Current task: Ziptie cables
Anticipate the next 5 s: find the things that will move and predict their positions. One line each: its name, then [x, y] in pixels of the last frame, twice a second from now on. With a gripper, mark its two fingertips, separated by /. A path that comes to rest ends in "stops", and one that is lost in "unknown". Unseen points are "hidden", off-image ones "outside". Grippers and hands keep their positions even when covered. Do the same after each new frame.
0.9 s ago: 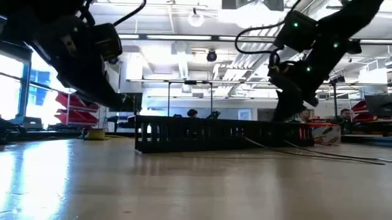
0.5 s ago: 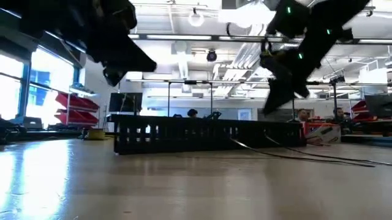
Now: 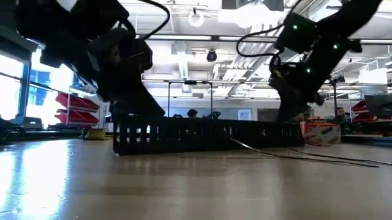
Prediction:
black slotted cable duct: [207, 135] [184, 134] [179, 134] [179, 134] [179, 134] [179, 134] [180, 134] [183, 133] [186, 133] stops
black zip tie: [296, 157] [226, 161] [211, 161] [211, 161] [209, 161] [204, 161] [199, 160] [189, 157] [176, 154] [168, 152] [168, 152]
black zip tie: [325, 156] [268, 160] [257, 161] [257, 161] [260, 161] [265, 161] [266, 160] [251, 157] [234, 155] [225, 154] [225, 154]
left gripper: [163, 117]/[165, 112] [121, 113]/[124, 110] [64, 102]/[68, 99] [42, 119]/[47, 117] [44, 124]/[49, 120] [56, 114]/[60, 109] [69, 108]/[72, 103] [87, 118]/[91, 114] [105, 116]/[108, 112] [115, 76]/[117, 72] [115, 49]/[117, 44]
right gripper: [274, 125]/[278, 126] [275, 113]/[280, 114] [297, 128]/[300, 129] [300, 136]/[304, 137] [297, 130]/[301, 131] [293, 115]/[297, 117] [285, 106]/[288, 108] [259, 119]/[264, 121] [247, 98]/[252, 101] [275, 50]/[278, 55] [305, 37]/[307, 43]

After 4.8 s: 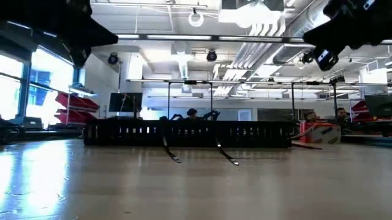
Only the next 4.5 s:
left gripper: [116, 43]/[118, 38] [112, 58]/[114, 53] [107, 63]/[108, 58] [103, 57]/[105, 52] [103, 64]/[105, 58] [102, 62]/[104, 56] [101, 49]/[103, 44] [103, 53]/[104, 47] stops
right gripper: [303, 36]/[304, 42] [309, 39]/[311, 45] [309, 46]/[311, 51] [304, 52]/[306, 57] [304, 54]/[306, 59] [311, 48]/[312, 53] [317, 41]/[319, 47] [315, 45]/[317, 50] stops

